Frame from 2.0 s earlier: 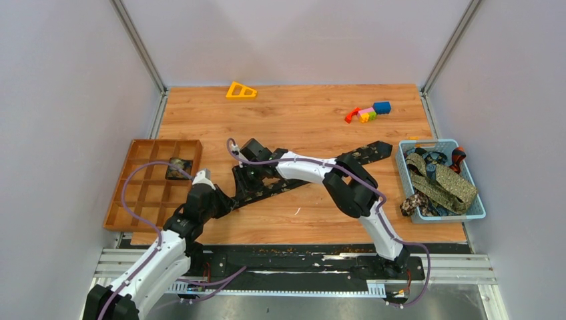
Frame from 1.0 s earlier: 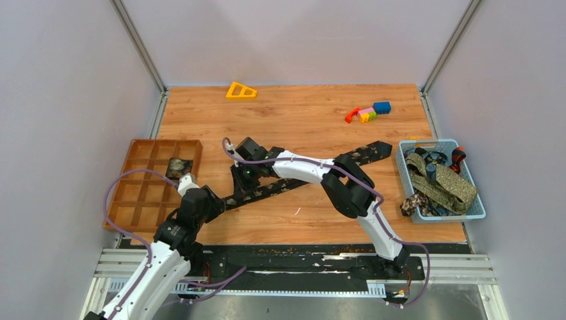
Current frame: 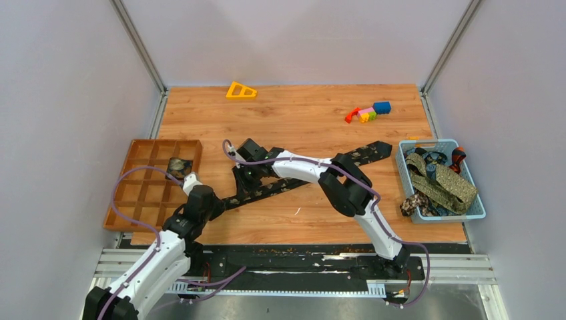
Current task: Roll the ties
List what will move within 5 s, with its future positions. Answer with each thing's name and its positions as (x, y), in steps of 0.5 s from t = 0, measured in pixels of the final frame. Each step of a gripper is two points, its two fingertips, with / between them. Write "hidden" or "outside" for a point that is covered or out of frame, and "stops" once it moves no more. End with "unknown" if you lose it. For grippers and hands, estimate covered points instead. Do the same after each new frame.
robot's left gripper: (220, 204)/(223, 203) (215, 208)/(226, 200) (220, 206)/(227, 198) (224, 203)/(224, 201) (222, 202)/(222, 202) (218, 199)/(218, 199) (217, 198)/(217, 198) (221, 195)/(221, 195) (227, 194)/(227, 194) (234, 194)/(234, 194) (238, 195)/(238, 195)

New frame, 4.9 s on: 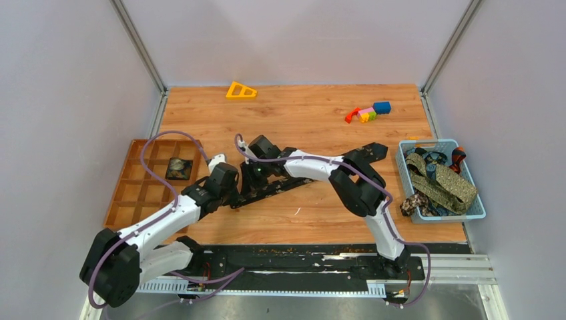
robot's left gripper: (237, 194)/(237, 194) (243, 195)/(243, 195) (244, 195)/(252, 192) (248, 192)/(252, 191) (249, 190)/(249, 190) (232, 189)/(239, 186) (219, 197)/(232, 192) (222, 199)/(235, 195) (229, 203)/(242, 198) stops
robot's right gripper: (242, 195)/(243, 195) (256, 189)/(257, 189) (257, 190)/(258, 189) (254, 188)/(259, 186) (251, 191)/(256, 190) (246, 198)/(253, 196) (247, 195)/(250, 195) stops

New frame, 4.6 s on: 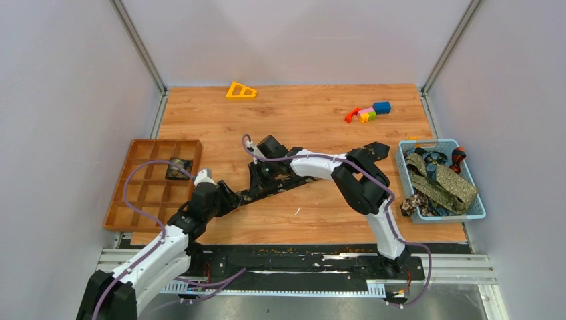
black floral tie: (314, 174) (314, 174) (314, 174) (313, 174) (310, 176) (306, 178) (305, 178) stops
robot's left gripper: (231, 202)/(240, 197) (234, 201)/(243, 196) (237, 199)/(243, 195) (241, 197)/(241, 197) (236, 199)/(236, 199) (232, 201)/(232, 201) (231, 200)/(231, 200) (231, 198)/(231, 198) (229, 198)/(229, 198) (230, 199)/(230, 199) (235, 198)/(235, 198)
robot's right gripper: (251, 195)/(252, 194) (251, 195)/(252, 194) (251, 195)/(252, 194) (251, 193)/(254, 193) (249, 188)/(251, 187) (242, 195)/(242, 194) (242, 198)/(243, 198) (239, 199)/(240, 199) (234, 201)/(235, 201) stops

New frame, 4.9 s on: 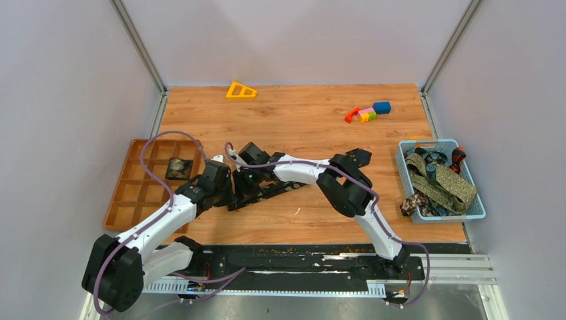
robot's left gripper: (234, 198)/(234, 198) (239, 195)/(239, 195) (241, 194)/(248, 193) (246, 192)/(252, 191) (251, 192)/(251, 192) (251, 191)/(251, 191) (250, 189)/(250, 189) (241, 190)/(241, 190) (240, 194)/(240, 194) (225, 194)/(238, 190) (228, 196)/(240, 192)
robot's right gripper: (236, 204)/(236, 203) (243, 194)/(244, 194) (252, 190)/(254, 189) (255, 191)/(256, 190) (254, 191)/(258, 190) (254, 194)/(259, 192) (253, 195)/(259, 193) (249, 193)/(256, 191) stops

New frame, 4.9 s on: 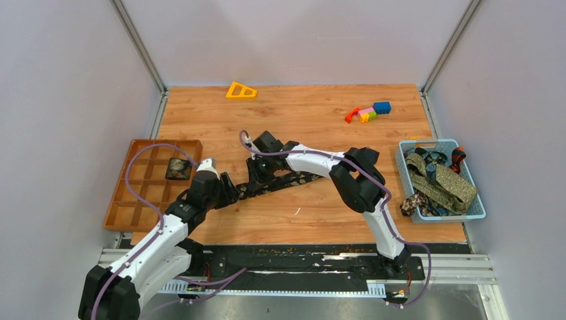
black floral tie: (304, 177) (304, 177) (304, 177) (304, 176) (301, 177) (296, 178) (294, 181) (294, 185) stops
robot's left gripper: (227, 196)/(239, 192) (231, 193)/(241, 189) (235, 193)/(243, 189) (242, 189)/(244, 188) (233, 194)/(236, 193) (226, 197)/(229, 196) (226, 199)/(229, 197) (227, 198)/(229, 197) (225, 194)/(228, 192) stops
robot's right gripper: (250, 190)/(253, 190) (251, 190)/(253, 189) (251, 190)/(253, 189) (252, 189)/(255, 188) (249, 188)/(255, 187) (246, 180)/(249, 179) (266, 181)/(268, 181) (271, 186)/(274, 185) (245, 188)/(248, 186) (235, 200)/(238, 199) (234, 198)/(236, 198)

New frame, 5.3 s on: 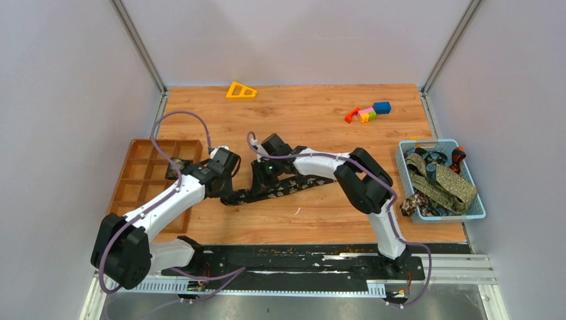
robot's left gripper: (223, 193)/(226, 192) (225, 191)/(228, 191) (233, 191)/(236, 191) (240, 190)/(247, 192) (249, 190)/(259, 191) (245, 184)/(259, 185) (221, 185)/(240, 184) (222, 197)/(237, 194) (226, 195)/(240, 191) (230, 193)/(243, 189) (233, 194)/(244, 190)
robot's right gripper: (252, 192)/(254, 192) (277, 170)/(279, 170) (289, 166)/(291, 166) (291, 168)/(293, 168) (291, 169)/(292, 169) (282, 171)/(284, 171) (264, 175)/(266, 175) (248, 185)/(251, 184) (251, 188)/(254, 187) stops

